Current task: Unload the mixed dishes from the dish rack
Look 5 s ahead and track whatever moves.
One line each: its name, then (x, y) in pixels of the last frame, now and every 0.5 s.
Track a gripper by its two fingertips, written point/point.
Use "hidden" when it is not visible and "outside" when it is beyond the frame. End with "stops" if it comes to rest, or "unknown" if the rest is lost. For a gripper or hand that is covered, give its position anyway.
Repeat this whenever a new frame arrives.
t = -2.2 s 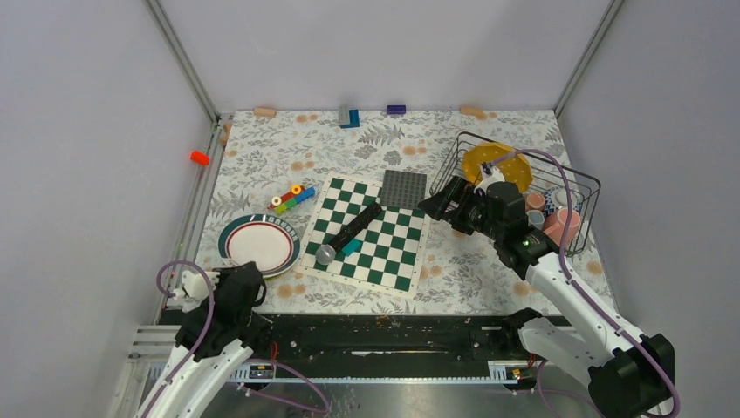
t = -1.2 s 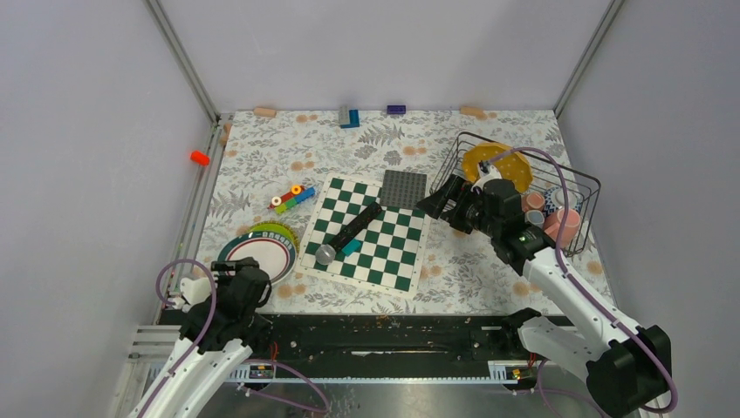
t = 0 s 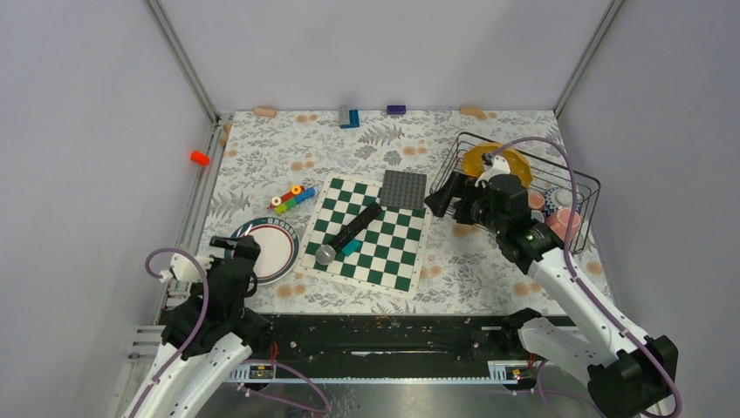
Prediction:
yellow dotted plate: (497, 169) (497, 169) hidden (497, 169) (497, 169) (497, 169) (498, 169) (501, 166) (501, 152) (493, 125) (460, 138)
robot's left gripper: (235, 266)/(249, 236) (310, 226)/(337, 222) (320, 223)/(346, 226) (317, 226)/(344, 227) (315, 226)/(343, 227) (314, 226)/(342, 226) (314, 226)/(342, 226) (314, 225)/(342, 225) stops
robot's right gripper: (426, 199)/(454, 204) (434, 182)/(460, 153) (481, 188)/(492, 154) (496, 168)/(509, 137) (502, 168)/(514, 145) (504, 161)/(508, 153) (506, 164)/(510, 157) (511, 158)/(515, 151) (517, 145)/(522, 138) (511, 125)/(520, 123) (478, 142)/(483, 145)

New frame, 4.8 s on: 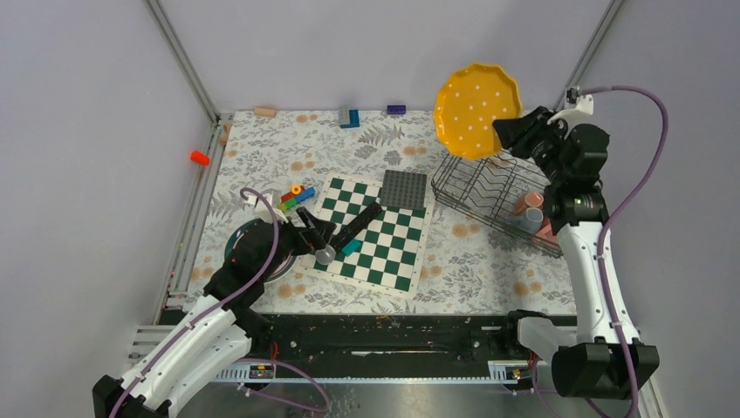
yellow dotted plate: (478, 111) (422, 194) (412, 196) (409, 199) (400, 209) (386, 218) (371, 224) (326, 230) (277, 242) (266, 246) (259, 245)
robot's left gripper: (308, 229)/(334, 223) (339, 224)/(357, 219) (367, 232)/(378, 225) (373, 232)/(382, 226) (368, 229)/(377, 223) (369, 224)/(371, 223) (355, 234)/(357, 232) (308, 240)/(310, 237) (267, 259)/(270, 255) (257, 263)/(259, 258) (251, 262)/(253, 257)
robot's right gripper: (495, 121)/(502, 123) (441, 200)/(444, 204) (429, 204)/(431, 208) (428, 205)/(430, 208) (416, 215)/(419, 218) (406, 219)/(408, 222) (404, 209)/(414, 220) (417, 202)/(432, 214) stops

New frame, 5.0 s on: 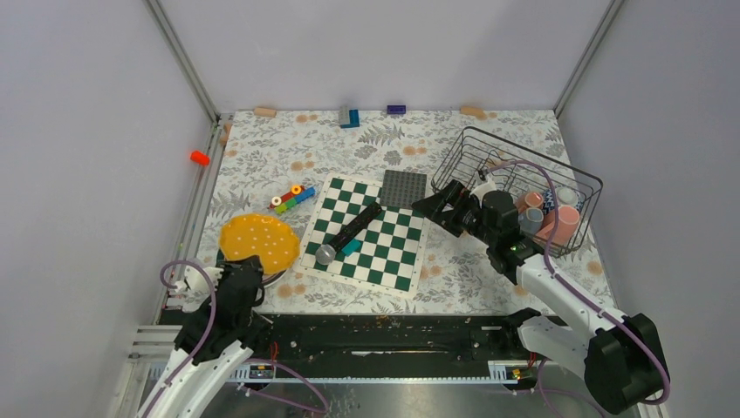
yellow dotted plate: (259, 245) (246, 255) (249, 255) (250, 255) (252, 254) (256, 252) stops
robot's left gripper: (251, 262)/(253, 257) (239, 273)/(240, 268) (244, 273)/(245, 268) (245, 280)/(247, 256) (236, 282)/(242, 250) (239, 283)/(246, 250) (240, 272)/(257, 243) (300, 227)/(327, 220) (343, 220)/(366, 226) (355, 223)/(375, 233) (356, 223)/(376, 234)
robot's right gripper: (413, 204)/(430, 215) (411, 204)/(428, 215) (410, 205)/(427, 217) (409, 206)/(427, 217) (408, 202)/(426, 212) (405, 205)/(424, 216) (408, 208)/(428, 217) (421, 205)/(445, 212) (476, 205)/(510, 217) (523, 219)/(559, 235) (519, 210)/(550, 228)

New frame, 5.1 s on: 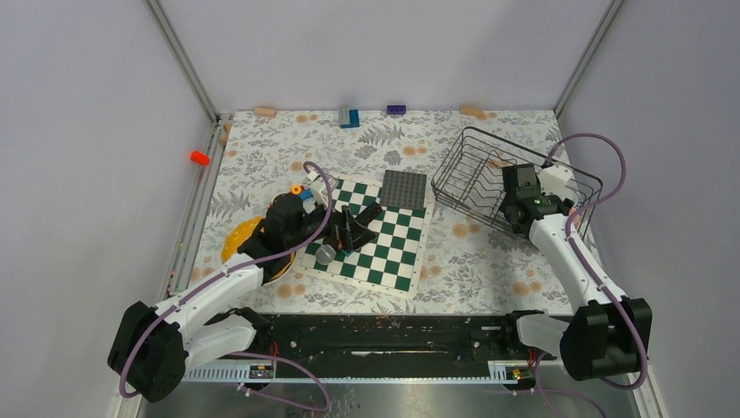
grey-blue mug: hidden hidden hidden hidden hidden hidden hidden (481, 202) (439, 206) (403, 217) (394, 217)
robot's left gripper: (358, 223)/(377, 234) (360, 225)/(378, 235) (360, 226)/(378, 235) (360, 226)/(378, 234) (360, 226)/(378, 234) (361, 226)/(379, 233) (363, 225)/(380, 230) (379, 227)/(391, 228) (391, 218)/(398, 220) (392, 214)/(397, 215) (398, 215)/(399, 215)
robot's right gripper: (519, 209)/(549, 227) (519, 209)/(543, 226) (519, 212)/(541, 229) (518, 212)/(540, 229) (519, 213)/(538, 227) (527, 208)/(546, 224) (525, 203)/(544, 220) (475, 194)/(489, 204) (432, 203)/(438, 206) (401, 214)/(406, 216) (397, 213)/(400, 213)

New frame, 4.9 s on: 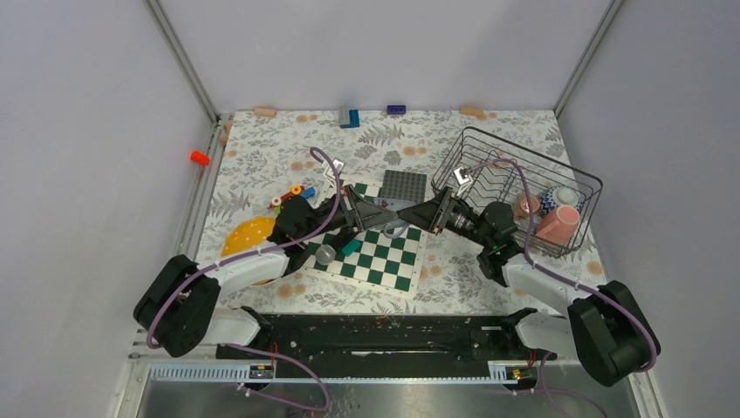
grey-blue mug: (395, 215) (390, 225) (373, 242) (349, 261) hidden hidden hidden (309, 278) stops
robot's left gripper: (398, 214)/(398, 214) (393, 223)/(393, 223) (377, 238)/(378, 238) (343, 271)/(345, 271) (318, 282)/(320, 282) (313, 280)/(326, 279) (304, 273)/(338, 270) (302, 253)/(335, 249) (341, 206)/(373, 205) (331, 183)/(361, 177) (309, 196)/(340, 190)
robot's right gripper: (396, 212)/(399, 214) (398, 215)/(404, 214) (403, 214)/(412, 211) (430, 201)/(454, 202) (435, 204)/(462, 208) (441, 205)/(470, 210) (444, 203)/(473, 208) (448, 202)/(477, 208) (482, 192)/(517, 205) (511, 190)/(542, 207) (512, 190)/(540, 208)

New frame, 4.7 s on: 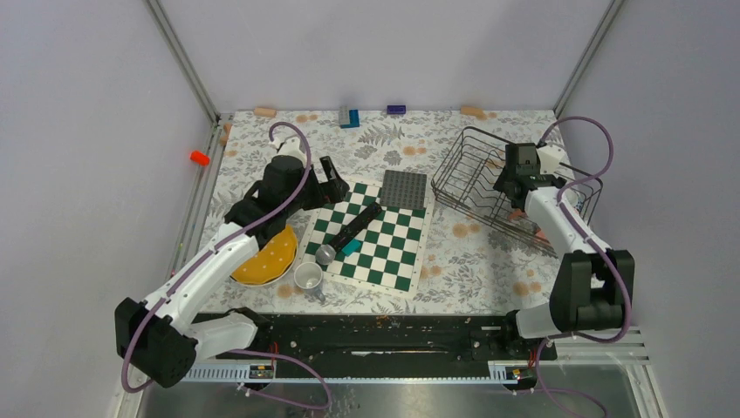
pink mug with handle: (524, 209) (524, 209) (524, 209) (524, 209) (519, 206) (483, 198) (444, 197) (418, 210) (405, 217) (402, 219) (392, 231)
robot's left gripper: (317, 193)/(348, 186) (310, 194)/(340, 189) (310, 195)/(341, 191) (314, 196)/(344, 193) (322, 199)/(350, 198) (344, 199)/(366, 203) (366, 204)/(382, 209) (386, 210)/(398, 216) (400, 217)/(406, 221) (404, 219)/(405, 219) (397, 235)/(398, 236)
robot's right gripper: (511, 189)/(541, 205) (515, 192)/(541, 209) (526, 197)/(544, 210) (524, 197)/(542, 211) (525, 195)/(543, 210) (492, 193)/(508, 203) (454, 188)/(459, 192) (423, 206)/(427, 207) (410, 212)/(414, 212) (408, 210)/(411, 210) (426, 205)/(442, 205)

